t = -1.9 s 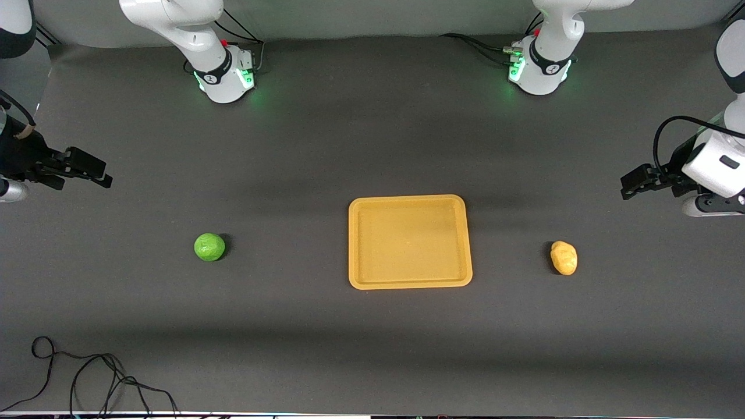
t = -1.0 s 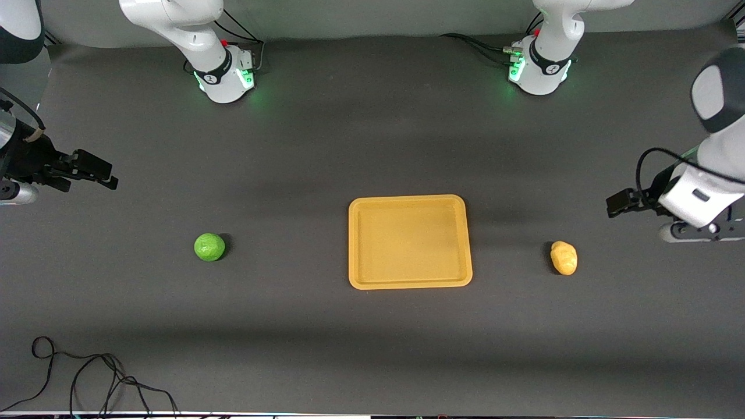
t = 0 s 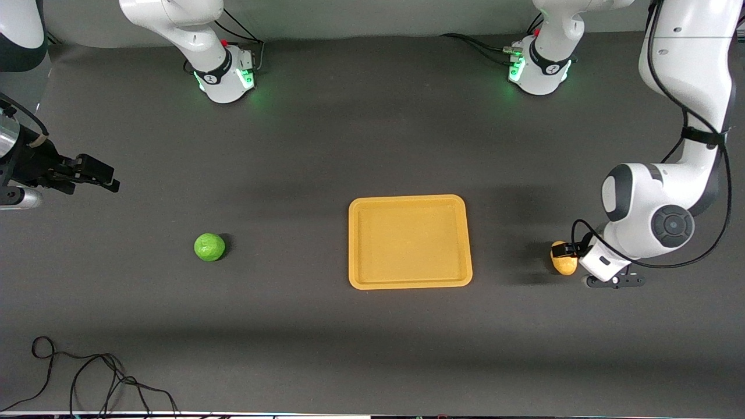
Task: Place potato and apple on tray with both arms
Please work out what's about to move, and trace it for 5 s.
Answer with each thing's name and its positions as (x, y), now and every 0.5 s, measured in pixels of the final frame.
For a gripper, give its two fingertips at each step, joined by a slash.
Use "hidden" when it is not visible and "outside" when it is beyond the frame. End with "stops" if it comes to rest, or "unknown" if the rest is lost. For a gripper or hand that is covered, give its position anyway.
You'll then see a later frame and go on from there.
yellow potato: (563, 257) (563, 257) (538, 246) (513, 236) hidden hidden hidden (451, 239) stops
green apple: (209, 247) (209, 247) (209, 247) (209, 247) (209, 247) (209, 247) (209, 247) (209, 247) (206, 248) (230, 250) (303, 248)
robot's left gripper: (557, 254)/(590, 253) (550, 254)/(576, 252) (563, 248)/(585, 246) (508, 228)/(532, 224) (455, 232)/(477, 227) (442, 236)/(462, 231) (439, 237)/(461, 232) (440, 244)/(471, 237) (496, 249)/(531, 239) (569, 223)/(610, 217) (628, 197)/(674, 195)
robot's right gripper: (75, 190)/(116, 188) (75, 190)/(118, 187) (75, 190)/(118, 187) (74, 190)/(118, 187) (88, 203)/(129, 199) (129, 223)/(167, 219) (168, 236)/(200, 233) (186, 245)/(216, 242) (194, 248)/(217, 245) (201, 246)/(227, 244) (309, 242)/(336, 242)

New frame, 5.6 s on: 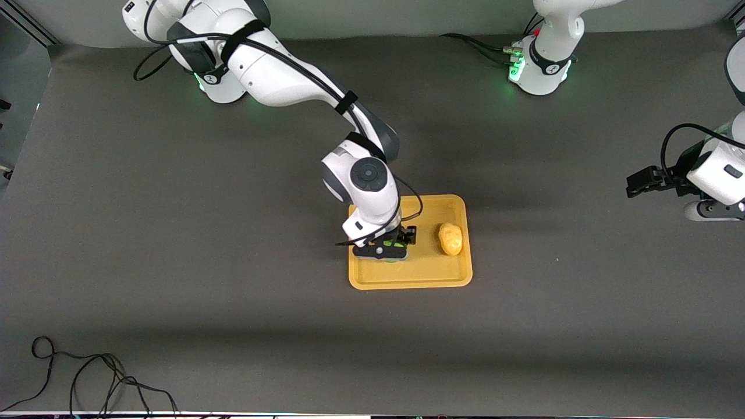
robot's left gripper: (630, 193)/(676, 192) (630, 193)/(676, 192) (630, 193)/(676, 192) (628, 192)/(673, 192) (628, 192)/(673, 192) (628, 193)/(674, 193) (628, 194)/(674, 194) (629, 193)/(675, 193) (630, 195)/(677, 194) (623, 197)/(669, 196) (547, 219)/(588, 214)
robot's right gripper: (378, 245)/(403, 246) (383, 240)/(407, 242) (379, 240)/(406, 242) (377, 243)/(408, 247) (331, 254)/(366, 261) (262, 249)/(299, 256) (157, 230)/(196, 239) (89, 193)/(130, 198) (37, 148)/(80, 152) (35, 140)/(80, 144) (35, 141)/(81, 144)

